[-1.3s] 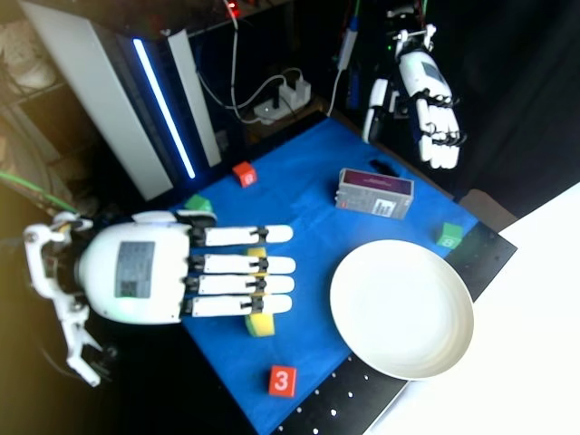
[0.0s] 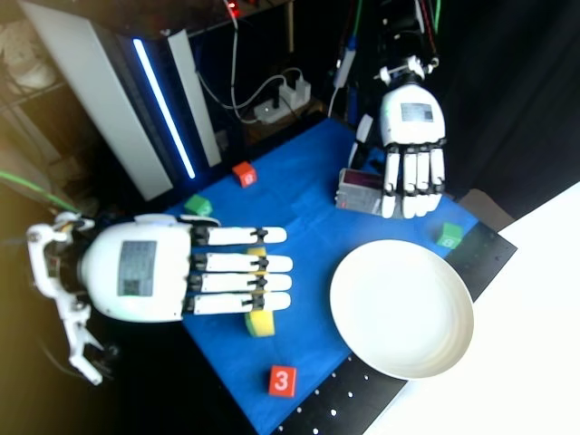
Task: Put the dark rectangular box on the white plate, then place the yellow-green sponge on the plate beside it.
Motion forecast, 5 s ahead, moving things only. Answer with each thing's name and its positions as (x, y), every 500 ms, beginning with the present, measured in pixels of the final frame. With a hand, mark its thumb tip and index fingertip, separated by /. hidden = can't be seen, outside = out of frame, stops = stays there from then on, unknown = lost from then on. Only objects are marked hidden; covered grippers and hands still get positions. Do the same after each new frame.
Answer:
dark rectangular box: (375, 193) (388, 192) (406, 201) (435, 239) (448, 266) (425, 317) (415, 324) (410, 317) stops
yellow-green sponge: (258, 292) (258, 292) (258, 292) (258, 292) (258, 292) (258, 292) (258, 292) (258, 292) (258, 292) (265, 287) (318, 264)
left robot hand: (218, 224)/(286, 235) (219, 223)/(288, 233) (221, 223)/(291, 234) (227, 226)/(295, 237) (239, 220)/(307, 230) (243, 218)/(311, 227) (240, 227)/(309, 236) (236, 237)/(308, 248) (230, 265)/(301, 275) (240, 277)/(294, 279) (296, 253)/(341, 252)
right robot hand: (352, 169)/(387, 217) (370, 177)/(396, 210) (388, 187)/(418, 212) (416, 223)/(451, 252) (429, 251)/(463, 284) (419, 258)/(469, 299) (394, 215)/(456, 248) (365, 159)/(436, 179) (347, 128)/(422, 138) (340, 125)/(415, 131) (338, 126)/(411, 132)

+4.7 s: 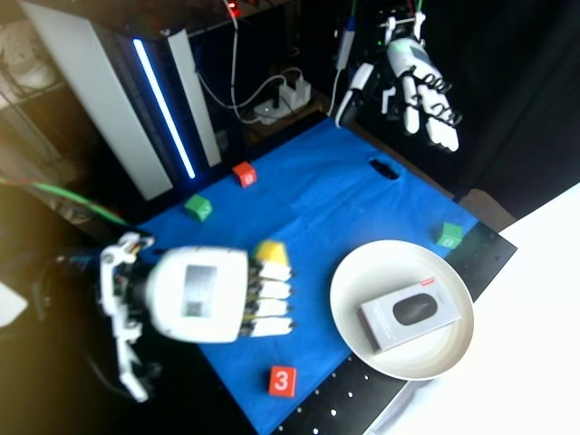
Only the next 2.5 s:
yellow-green sponge: (270, 284) (350, 250) (388, 255) (386, 261) (383, 263) (380, 266)
left robot hand: (248, 275)/(292, 273) (327, 238)/(374, 237) (363, 245)/(417, 250) (370, 231)/(451, 255) (330, 219)/(414, 242) (291, 207)/(377, 229)
right robot hand: (339, 127)/(411, 133) (338, 126)/(411, 131) (336, 128)/(411, 134) (336, 127)/(411, 134) (335, 122)/(414, 128) (335, 117)/(416, 121)

